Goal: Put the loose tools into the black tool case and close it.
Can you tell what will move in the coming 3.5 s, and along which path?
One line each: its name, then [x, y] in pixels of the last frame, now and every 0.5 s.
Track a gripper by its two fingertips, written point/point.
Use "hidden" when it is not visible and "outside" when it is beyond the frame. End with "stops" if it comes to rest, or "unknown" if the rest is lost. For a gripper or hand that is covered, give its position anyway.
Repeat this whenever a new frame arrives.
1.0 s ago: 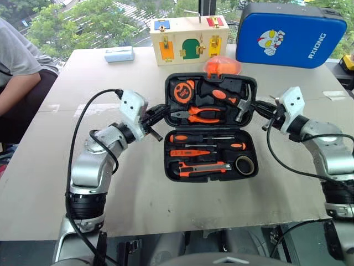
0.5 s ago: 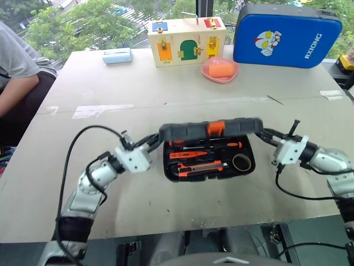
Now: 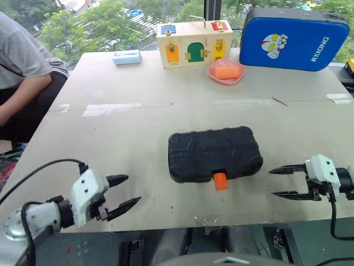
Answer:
black tool case: [215, 155] [218, 157] [218, 161] [225, 161] [224, 161] [223, 161] [221, 160] [218, 161]
left gripper: [129, 177]/[142, 197] [161, 131]/[161, 132] [185, 158]/[184, 162] [199, 141]/[199, 143] [220, 153]/[221, 155] [223, 149]/[223, 152] [226, 146]/[225, 149] [226, 144]/[225, 147]
right gripper: [268, 172]/[272, 193] [252, 190]/[253, 194] [254, 152]/[253, 156] [268, 156]/[268, 160] [257, 174]/[257, 179] [255, 172]/[254, 176] [252, 169]/[252, 174] [247, 161]/[247, 166]

